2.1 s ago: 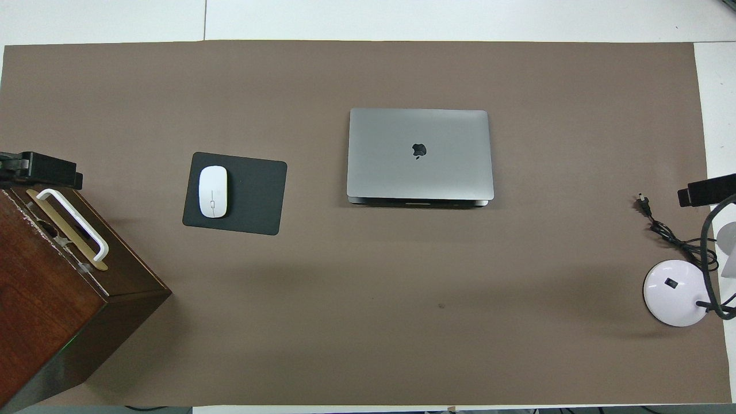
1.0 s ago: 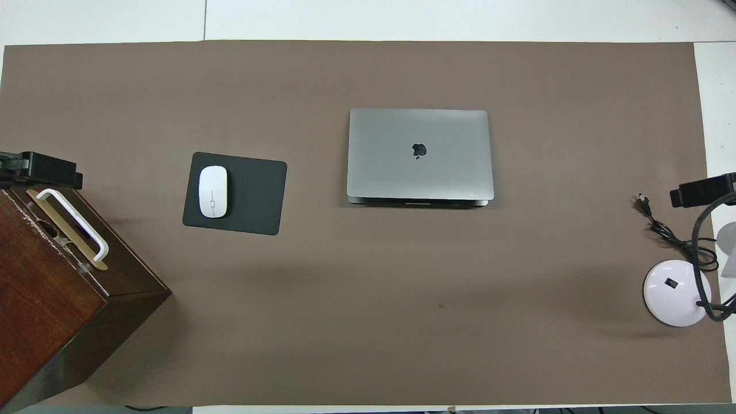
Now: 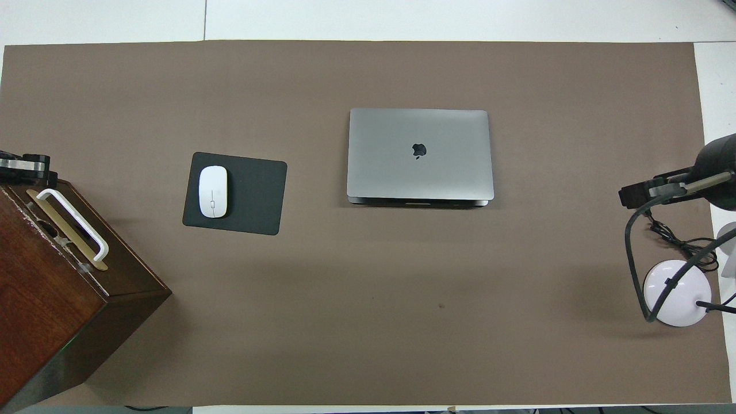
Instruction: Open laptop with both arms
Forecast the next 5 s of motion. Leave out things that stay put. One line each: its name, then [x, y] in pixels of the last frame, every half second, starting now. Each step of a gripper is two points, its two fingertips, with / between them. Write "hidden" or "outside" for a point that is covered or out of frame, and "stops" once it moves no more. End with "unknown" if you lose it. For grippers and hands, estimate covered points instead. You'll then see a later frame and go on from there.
robot's left gripper: [48, 180]/[47, 180] [52, 153]/[51, 153] [123, 153]/[122, 153] [168, 177]/[168, 177] [205, 195]/[204, 195] [244, 210]/[244, 210] [284, 221]/[284, 220] [308, 221]/[308, 221] [322, 222]/[321, 222] [330, 219]/[330, 218] [338, 215]/[338, 214]
robot's right gripper: [670, 186]/[625, 197] [594, 183]/[565, 195] [537, 179]/[513, 198] [498, 178]/[481, 200] [473, 180]/[462, 202] [462, 177]/[452, 197] stops

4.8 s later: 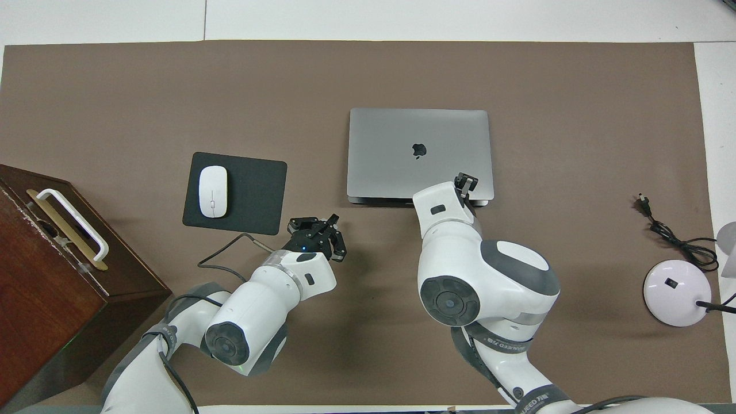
robot's left gripper: [335, 216]/[335, 216] [345, 215]/[344, 214] [350, 208]/[350, 208] [354, 202]/[354, 202] [356, 197]/[356, 197] [354, 193]/[353, 193] [349, 190]/[349, 190] [352, 190]/[351, 190] stops

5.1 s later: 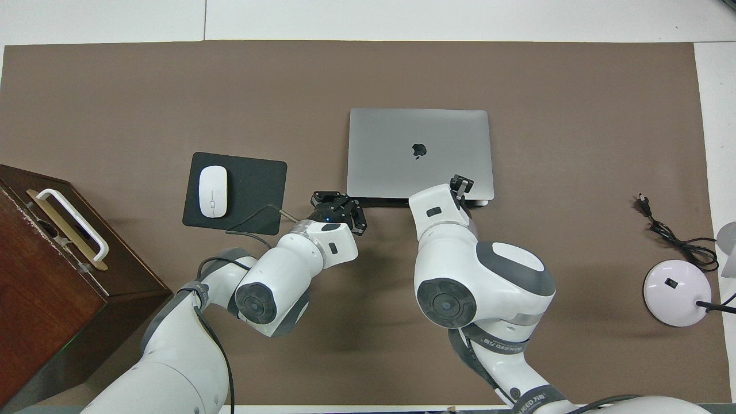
robot's right gripper: [454, 181]/[445, 201] [451, 182]/[441, 201] [432, 195]/[423, 214] [428, 191]/[420, 210] [429, 183]/[423, 203] [429, 176]/[422, 196] [427, 164]/[421, 185] [438, 137]/[431, 162] [446, 121]/[439, 147] [452, 106]/[446, 134] [465, 77]/[459, 107]

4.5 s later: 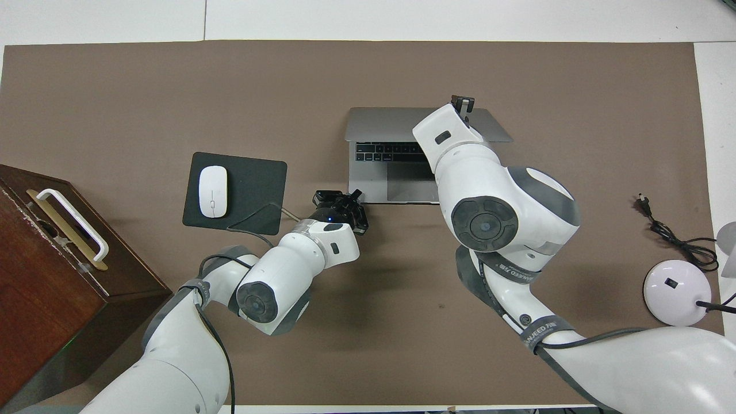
silver laptop: [422, 155] [422, 151] [422, 147] [422, 140] [422, 134] stops
robot's left gripper: [358, 191]/[358, 191] [358, 191]/[358, 191] [358, 191]/[358, 191] [358, 191]/[358, 191] [358, 191]/[358, 191] [358, 191]/[358, 191] [358, 191]/[358, 191] [358, 191]/[358, 191] [358, 191]/[358, 191] [358, 190]/[357, 190] [350, 174]/[349, 174]
robot's right gripper: [452, 105]/[446, 133] [466, 76]/[459, 106] [467, 66]/[461, 97] [477, 51]/[470, 82] [475, 47]/[468, 77] [475, 40]/[468, 71] [483, 34]/[475, 67] [486, 44]/[474, 80] [494, 64]/[479, 101] [525, 106]/[500, 145] [561, 135]/[528, 168]

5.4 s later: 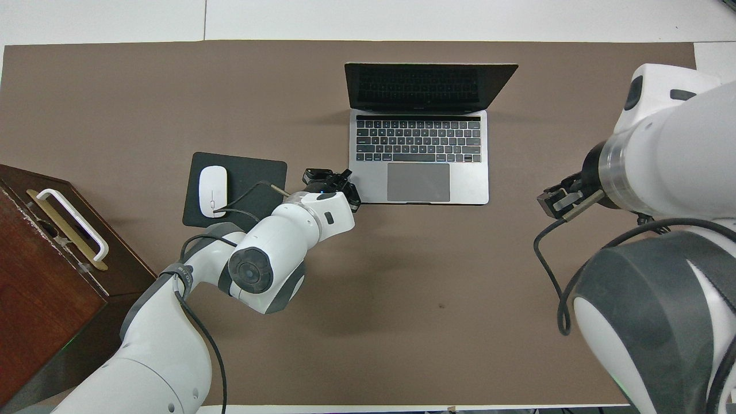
robot's left gripper: [348, 172]/[347, 171] [335, 168]/[334, 168] [325, 165]/[324, 165] [309, 156]/[308, 156] [294, 143]/[294, 143] [269, 130]/[269, 129] [221, 117]/[221, 117] [166, 121]/[165, 121] [109, 143]/[109, 143] [71, 178]/[71, 177] [52, 187]/[52, 187]
robot's right gripper: [593, 169]/[552, 193] [624, 187]/[567, 207] [674, 188]/[608, 203] [686, 185]/[619, 199] [696, 166]/[629, 177] [695, 168]/[628, 179] [692, 167]/[625, 179] [699, 162]/[632, 174] [704, 156]/[635, 167] stops

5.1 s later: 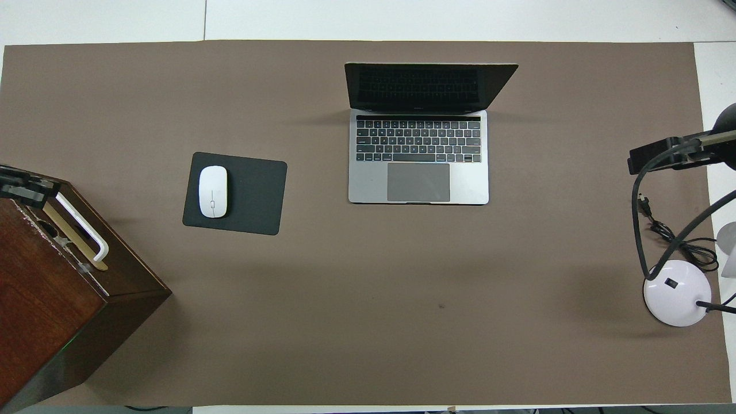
robot's left gripper: [50, 188]/[50, 188] [27, 190]/[26, 190] [32, 181]/[31, 181] [37, 179]/[33, 178] [54, 168]/outside [50, 157]/outside [58, 167]/outside [63, 177]/outside [64, 178]/outside [67, 178]/[2, 180] unknown
robot's right gripper: [705, 157]/[635, 165] [705, 157]/[635, 165] [706, 157]/[637, 165] [729, 157]/[659, 162] [729, 157]/[659, 162] [728, 157]/[659, 162] [727, 157]/[657, 162] [694, 165]/[628, 166] [688, 167]/[622, 168] [710, 169]/[643, 166] unknown

